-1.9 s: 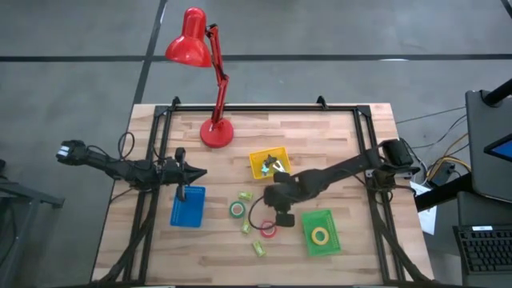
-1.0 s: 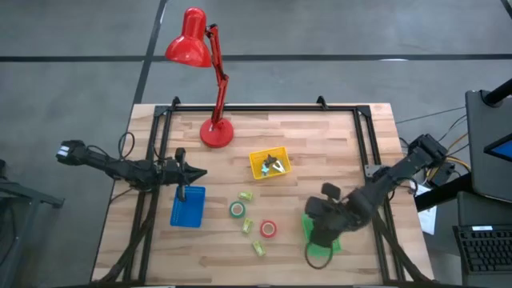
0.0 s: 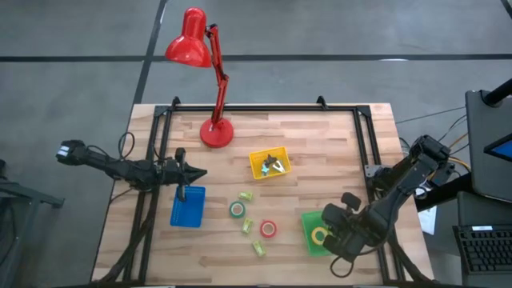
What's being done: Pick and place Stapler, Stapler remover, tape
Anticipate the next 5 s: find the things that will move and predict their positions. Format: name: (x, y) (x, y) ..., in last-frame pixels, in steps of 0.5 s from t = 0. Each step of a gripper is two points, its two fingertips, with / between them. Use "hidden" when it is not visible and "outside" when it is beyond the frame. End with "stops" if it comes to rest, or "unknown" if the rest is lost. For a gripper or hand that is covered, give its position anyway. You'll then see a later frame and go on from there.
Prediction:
robot's right gripper: (328, 222)/(329, 220) (327, 224)/(328, 222) (325, 229)/(326, 227) (324, 231)/(324, 229) (320, 234)/(320, 231) (317, 233)/(320, 226) (305, 223)/(307, 214) (293, 211)/(295, 203) (286, 201)/(289, 193) (274, 213)/(275, 206) (270, 222)/(269, 216)

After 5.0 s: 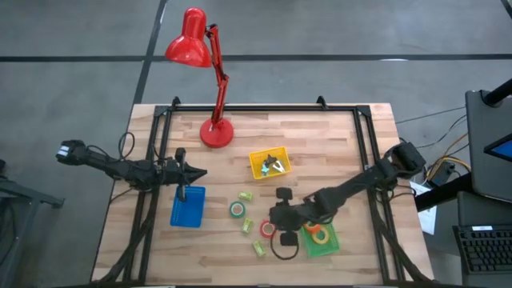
robot's right gripper: (270, 222)/(269, 216) (265, 233)/(264, 225) (267, 242)/(266, 234) (269, 235)/(269, 233) (272, 224)/(272, 222) (295, 225)/(295, 224) (309, 237)/(310, 236) (315, 242)/(315, 240) stops

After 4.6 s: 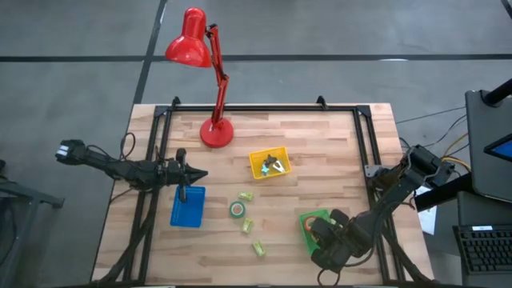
robot's left gripper: (207, 174)/(207, 174) (207, 174)/(207, 174) (207, 174)/(207, 174) (207, 174)/(207, 174) (207, 174)/(207, 174) (207, 174)/(207, 174) (203, 164)/(203, 165) (198, 151)/(198, 151) (224, 175)/(225, 179) (233, 188)/(236, 197) (235, 197)/(238, 206)
robot's right gripper: (317, 239)/(318, 237) (317, 239)/(318, 237) (316, 239)/(319, 234) (309, 236)/(314, 228) (299, 219)/(300, 214) (292, 198)/(292, 198) (309, 182)/(309, 182) (314, 176)/(314, 176) stops

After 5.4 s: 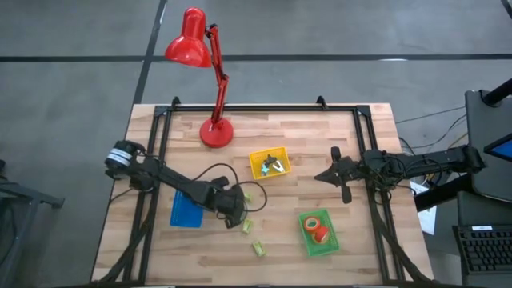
green tape roll: hidden (268, 187) (272, 178) (274, 175) (283, 181) (286, 188) (287, 190) (287, 191) (291, 195) (299, 201) (318, 213)
robot's left gripper: (239, 201)/(240, 206) (254, 186)/(255, 188) (268, 165)/(270, 167) (268, 165)/(270, 167) (279, 170)/(281, 173) (282, 176)/(284, 179) (281, 179)/(283, 182) (283, 180)/(285, 183) (283, 179)/(285, 184) (279, 183)/(284, 195) (278, 183)/(283, 195)
robot's right gripper: (315, 178)/(315, 178) (315, 182)/(315, 182) (310, 191)/(310, 191) (310, 200)/(306, 194) (302, 200)/(298, 193) (293, 204)/(287, 194) (296, 204)/(289, 193) (291, 205)/(286, 195) (289, 201)/(288, 199) (295, 206)/(294, 204) (322, 222)/(321, 221)

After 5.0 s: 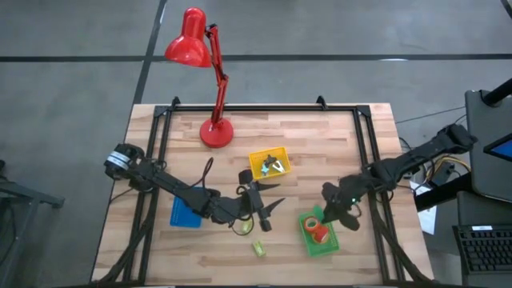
red tape roll: (321, 234) (323, 238) (324, 244) stops
robot's left gripper: (278, 183)/(283, 195) (277, 184)/(282, 196) (277, 184)/(282, 196) (277, 184)/(282, 196) (271, 186)/(276, 198) (251, 186)/(253, 197) (244, 181)/(245, 191) (246, 187)/(246, 197) stops
robot's right gripper: (322, 222)/(321, 220) (321, 227)/(321, 225) (323, 241)/(323, 238) (324, 235)/(324, 231) (318, 230)/(317, 220) (307, 234)/(303, 224) (308, 233)/(303, 224) (306, 232)/(302, 224) (299, 223)/(296, 215) stops

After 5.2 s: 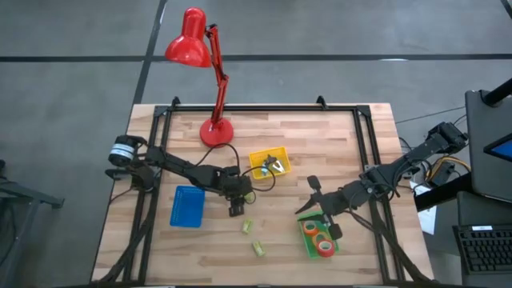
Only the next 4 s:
small light green staple box: (247, 197) (246, 200) (244, 202) (243, 202) (242, 201) (225, 200) hidden hidden hidden
robot's left gripper: (247, 191)/(248, 199) (247, 195)/(247, 202) (246, 192)/(246, 202) (246, 192)/(246, 199) (246, 193)/(246, 199) (224, 199)/(225, 204) (190, 196)/(193, 202) (186, 198)/(189, 203) (190, 194)/(195, 203)

